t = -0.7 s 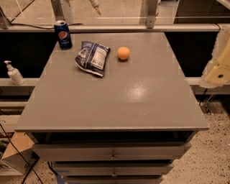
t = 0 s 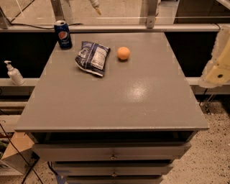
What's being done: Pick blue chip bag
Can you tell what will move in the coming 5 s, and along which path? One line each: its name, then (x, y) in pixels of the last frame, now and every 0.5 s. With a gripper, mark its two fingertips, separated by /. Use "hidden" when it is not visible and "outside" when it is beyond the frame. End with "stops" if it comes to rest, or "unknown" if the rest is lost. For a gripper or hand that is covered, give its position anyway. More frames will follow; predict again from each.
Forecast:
robot gripper with yellow fingers: (206, 84)/(229, 0) (193, 79)/(223, 0) (181, 74)/(217, 0) (172, 71)/(212, 0) (172, 71)/(212, 0) (172, 71)/(212, 0) (172, 72)/(207, 0) (170, 72)/(199, 0) (168, 72)/(194, 0) (164, 71)/(186, 0) (155, 72)/(173, 0)

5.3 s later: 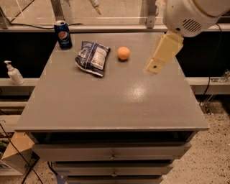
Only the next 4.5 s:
blue chip bag: (93, 59) (93, 59) (93, 59) (93, 59) (93, 59) (93, 59) (92, 58) (92, 56) (93, 51) (97, 36)
robot gripper with yellow fingers: (149, 73)/(164, 1) (130, 70)/(140, 7) (114, 69)/(125, 13) (101, 69)/(111, 20) (94, 71)/(103, 28) (91, 75)/(98, 38) (90, 72)/(95, 49) (93, 64)/(95, 54) (97, 52)/(98, 48) (102, 37)/(102, 33)

